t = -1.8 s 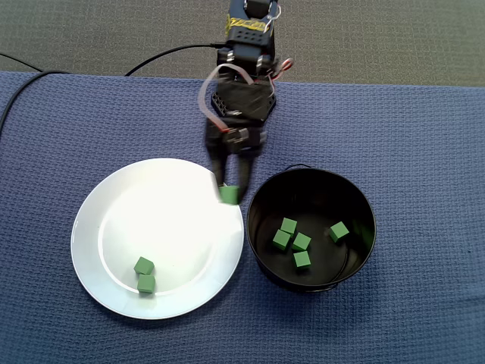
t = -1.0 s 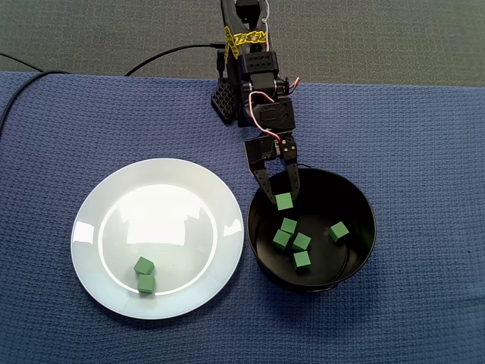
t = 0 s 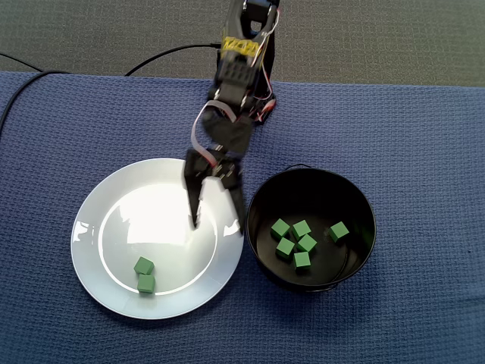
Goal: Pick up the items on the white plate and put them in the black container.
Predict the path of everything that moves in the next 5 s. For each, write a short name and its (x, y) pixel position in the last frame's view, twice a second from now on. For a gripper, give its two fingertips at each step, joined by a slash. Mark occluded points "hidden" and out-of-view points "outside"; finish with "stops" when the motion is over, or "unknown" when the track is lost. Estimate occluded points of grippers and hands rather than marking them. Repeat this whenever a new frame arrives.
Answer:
green cube: (144, 266) (144, 266) (144, 266) (144, 266) (141, 265) (125, 261) (152, 236) (295, 188) (318, 204) (320, 227) (321, 231)
gripper: (192, 231)/(220, 241) (149, 249)/(176, 262) (130, 253)/(155, 269) (124, 257)/(148, 274) (121, 262)/(136, 273) (122, 262)/(124, 264) (122, 238)/(125, 239) (303, 181)/(307, 180) (306, 214)/(309, 213) (297, 217)/(316, 218) (244, 214)/(274, 215)

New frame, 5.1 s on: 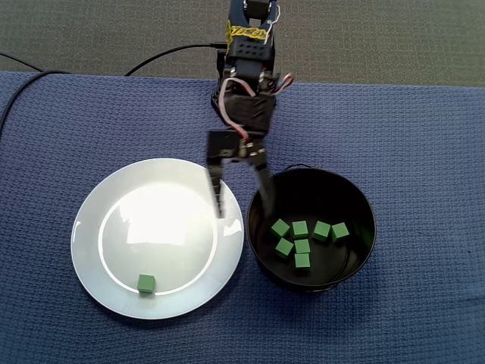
green cube: (146, 284) (146, 284) (146, 284) (146, 284) (146, 284) (146, 284) (138, 281) (144, 264) (276, 189) (317, 202) (306, 223)
gripper: (221, 219)/(252, 223) (152, 245)/(180, 256) (130, 248)/(155, 263) (130, 269)/(155, 283) (134, 282)/(159, 296) (125, 287)/(136, 293) (125, 286)/(127, 288) (123, 276)/(126, 278) (250, 191)/(254, 190) (322, 213)/(325, 212) (310, 225)/(324, 221)

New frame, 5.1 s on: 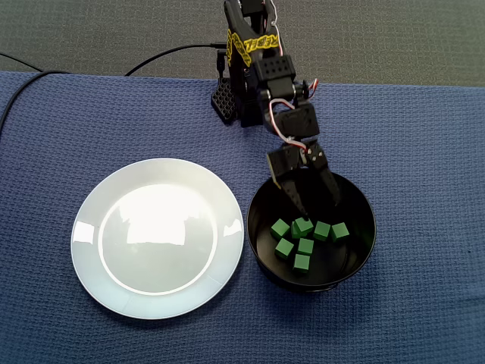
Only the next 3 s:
gripper: (307, 224)/(324, 220) (266, 168)/(283, 167) (231, 184)/(242, 185) (227, 162)/(235, 163) (219, 157)/(228, 160) stops

